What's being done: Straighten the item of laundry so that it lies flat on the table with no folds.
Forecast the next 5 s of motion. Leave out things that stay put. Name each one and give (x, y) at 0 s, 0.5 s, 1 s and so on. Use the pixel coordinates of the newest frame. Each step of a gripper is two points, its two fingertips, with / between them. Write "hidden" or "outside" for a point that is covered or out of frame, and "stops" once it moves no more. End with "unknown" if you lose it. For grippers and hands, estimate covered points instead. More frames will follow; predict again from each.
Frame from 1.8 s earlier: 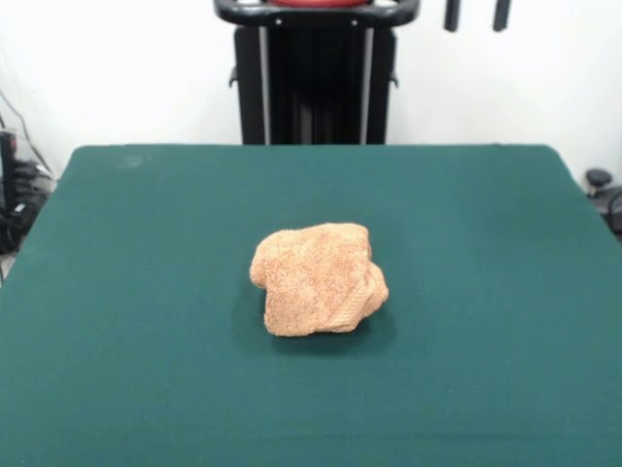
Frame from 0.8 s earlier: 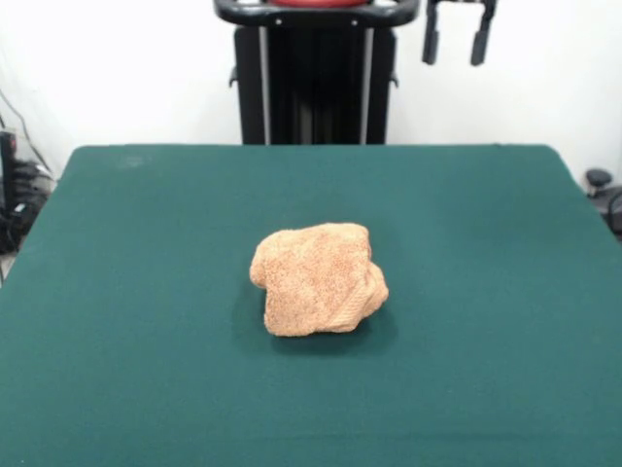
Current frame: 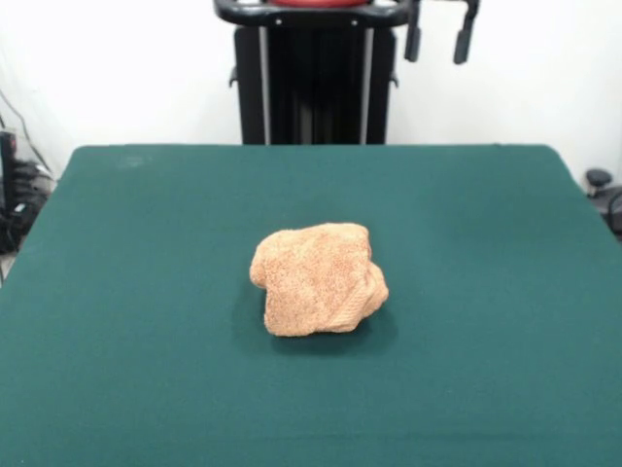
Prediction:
gripper: (458, 63)/(422, 61) (448, 68)/(412, 66) (387, 92)/(350, 87) (328, 106)/(292, 100) (308, 112)/(271, 105) (326, 114)/(288, 108) (330, 132)/(292, 126) (328, 159)/(291, 154) (330, 175)/(294, 171) (325, 192)/(288, 187) (318, 223)/(279, 217)

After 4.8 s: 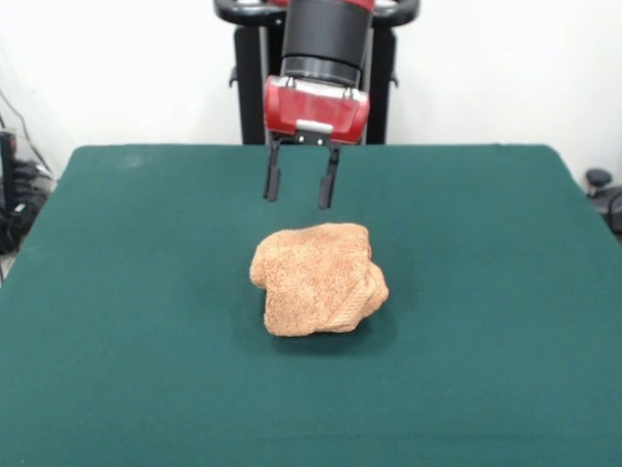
orange towel: (317, 279) (317, 279) (316, 283) (313, 285) (313, 287) (315, 285) (283, 260) (253, 216) (257, 188) (269, 165) (285, 163)
gripper: (321, 206)/(282, 200) (317, 252)/(278, 245) (312, 275)/(274, 268) (299, 275)/(277, 271) (289, 276)/(289, 276) (293, 269)/(293, 269) (273, 221)/(273, 221) (241, 161)/(241, 161) (257, 121)/(257, 121) (270, 101)/(270, 101) (290, 94)/(290, 94)

